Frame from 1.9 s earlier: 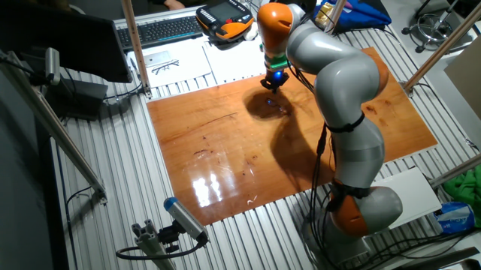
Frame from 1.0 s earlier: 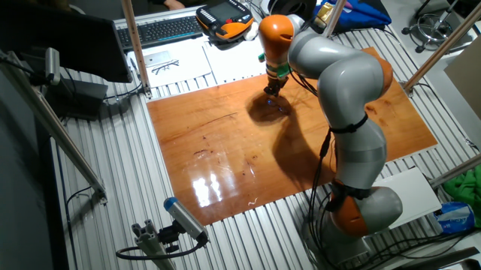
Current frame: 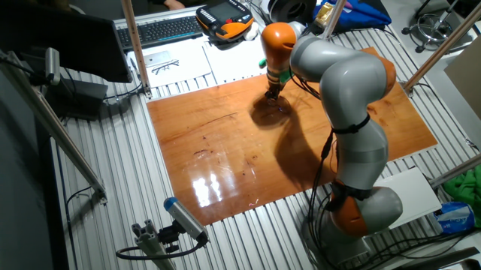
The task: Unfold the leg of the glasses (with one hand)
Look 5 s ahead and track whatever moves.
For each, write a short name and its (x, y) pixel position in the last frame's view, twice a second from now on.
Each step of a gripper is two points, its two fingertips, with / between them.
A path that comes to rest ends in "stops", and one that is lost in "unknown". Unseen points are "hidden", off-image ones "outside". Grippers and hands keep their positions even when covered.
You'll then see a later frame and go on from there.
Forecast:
thin-framed glasses: (278, 106) (278, 106) (278, 106) (278, 106) (278, 106) (278, 106) (277, 106) (276, 106) (275, 104) (275, 100) (275, 95)
gripper: (274, 98)/(274, 98) (274, 99)/(275, 98) (274, 101)/(275, 100) (272, 103)/(276, 99) (272, 103)/(276, 99) (272, 103)/(275, 100) (273, 102)/(274, 101) (273, 102)/(274, 101) (275, 100)/(275, 100) (277, 93)/(278, 93) (278, 90)/(279, 89)

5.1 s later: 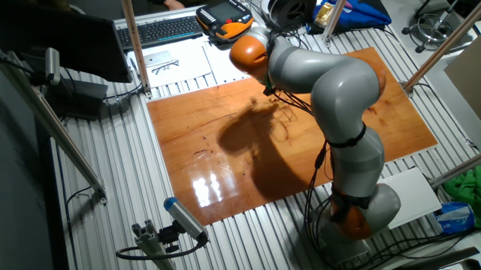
thin-framed glasses: (275, 94) hidden hidden hidden hidden hidden hidden hidden hidden (274, 107) (271, 107)
gripper: (278, 90)/(279, 90) (278, 89)/(278, 89) (277, 89)/(277, 89) (276, 89)/(276, 89) (276, 90)/(276, 89) (275, 91)/(276, 90) (275, 92)/(276, 91) (275, 93)/(276, 92) (273, 97)/(275, 95) (271, 105)/(273, 102) (270, 108)/(275, 104)

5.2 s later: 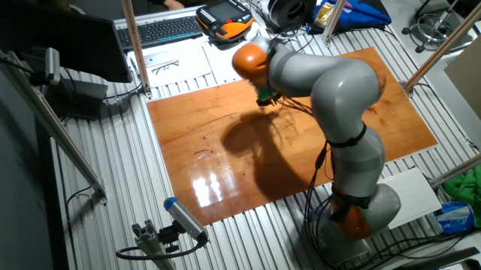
gripper: (272, 104)/(274, 103) (271, 103)/(271, 103) (268, 104)/(268, 104) (266, 105)/(266, 105) (265, 105)/(265, 105) (263, 107)/(263, 107) (261, 108)/(261, 108) (259, 108)/(259, 108) (257, 109)/(257, 109) stops

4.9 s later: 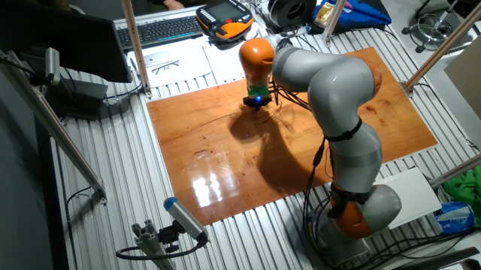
gripper: (256, 109)/(256, 109) (251, 110)/(258, 110) (246, 109)/(261, 109) (245, 109)/(262, 109) (249, 107)/(264, 108) (253, 108)/(262, 108) (258, 111)/(259, 111) (258, 115)/(258, 115) (261, 117)/(261, 117) (267, 118)/(267, 118) (272, 116)/(272, 116)

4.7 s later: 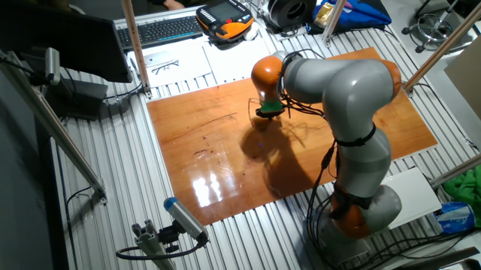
gripper: (269, 118)/(269, 118) (274, 115)/(274, 115) (275, 113)/(275, 113) (270, 116)/(270, 116) (267, 118)/(267, 118) (260, 122)/(260, 122) (254, 125)/(254, 125) (261, 120)/(261, 120) (264, 113)/(264, 113) (267, 109)/(267, 109) (273, 105)/(273, 105)

